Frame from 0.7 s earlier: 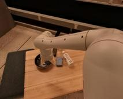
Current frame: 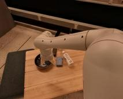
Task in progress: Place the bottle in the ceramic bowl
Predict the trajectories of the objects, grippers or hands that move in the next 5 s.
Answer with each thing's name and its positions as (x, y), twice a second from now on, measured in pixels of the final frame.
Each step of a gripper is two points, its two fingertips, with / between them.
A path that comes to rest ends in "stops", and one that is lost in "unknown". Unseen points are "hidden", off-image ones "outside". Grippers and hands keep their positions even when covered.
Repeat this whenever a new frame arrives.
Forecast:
robot's right gripper: (42, 65)/(55, 64) (42, 65)/(55, 64) (42, 65)/(55, 64) (44, 65)/(56, 63) (55, 62)/(66, 59) (62, 59)/(73, 57) (61, 58)/(72, 56) (64, 55)/(74, 52) (67, 52)/(76, 51) (67, 54)/(76, 52) (64, 56)/(72, 53)

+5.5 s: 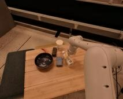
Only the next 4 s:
small white bottle: (68, 59) (67, 56) (65, 54) (62, 52) (53, 55) (45, 57) (42, 58) (42, 58) (44, 58)
robot's right gripper: (64, 59)/(72, 56) (68, 58)/(70, 58) (67, 55)/(68, 54) (61, 52)/(62, 52) (52, 54)/(53, 53) (44, 58)/(45, 58) (40, 60)/(42, 58) (38, 60)/(44, 54) (39, 60)/(47, 54)

